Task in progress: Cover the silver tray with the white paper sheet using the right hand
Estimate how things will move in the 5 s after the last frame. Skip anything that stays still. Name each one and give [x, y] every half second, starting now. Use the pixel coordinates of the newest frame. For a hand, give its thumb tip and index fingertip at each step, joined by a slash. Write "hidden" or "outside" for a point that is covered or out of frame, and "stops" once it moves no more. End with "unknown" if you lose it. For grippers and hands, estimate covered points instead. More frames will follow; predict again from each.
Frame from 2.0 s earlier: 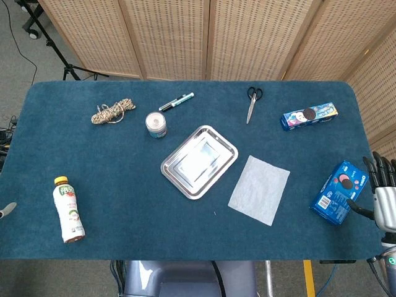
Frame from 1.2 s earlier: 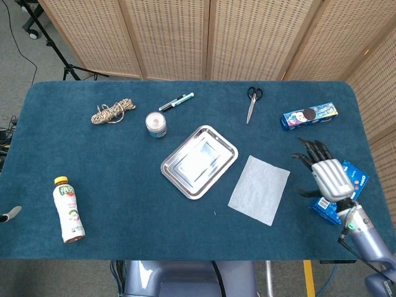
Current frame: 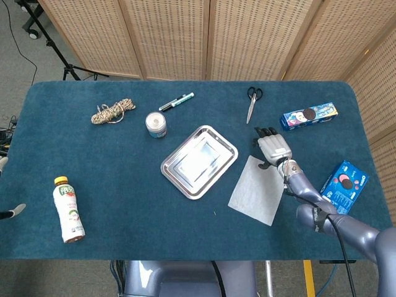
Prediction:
white paper sheet: [259, 190] [259, 190] [259, 190] [259, 190] [256, 190] [247, 185] [223, 174] [203, 166] [196, 164] stops
right robot hand: [259, 165]/[254, 144] [256, 165]/[252, 146] [252, 167]/[249, 152] [250, 166]/[248, 156] [251, 163]/[250, 158] [241, 158]/[241, 154] [220, 147]/[221, 143] [205, 139]/[207, 136] [199, 139]/[200, 135] [204, 136]/[202, 126] [199, 140]/[197, 115]

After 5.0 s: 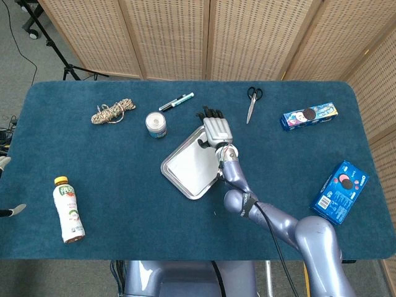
right robot hand: [199, 140]/[197, 114] [203, 152]/[191, 141] [221, 178]/[208, 164] [226, 185]/[214, 170] [226, 182]/[215, 167] [225, 180]/[215, 167] [222, 179]/[213, 166] [219, 177]/[210, 164] [216, 178]/[206, 164] [211, 184]/[198, 168] [205, 187]/[192, 172]

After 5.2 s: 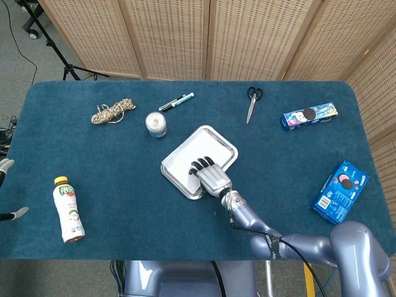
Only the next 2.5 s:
left robot hand: [28, 208]/[14, 161] [28, 207]/[14, 160] [29, 208]/[15, 161] [30, 208]/[17, 161] [28, 208]/[12, 161] [22, 207]/[0, 161]
right robot hand: [202, 188]/[190, 173] [202, 191]/[190, 177] [204, 192]/[192, 179] [201, 188]/[189, 172] [227, 180]/[217, 154] [303, 177]/[301, 134]

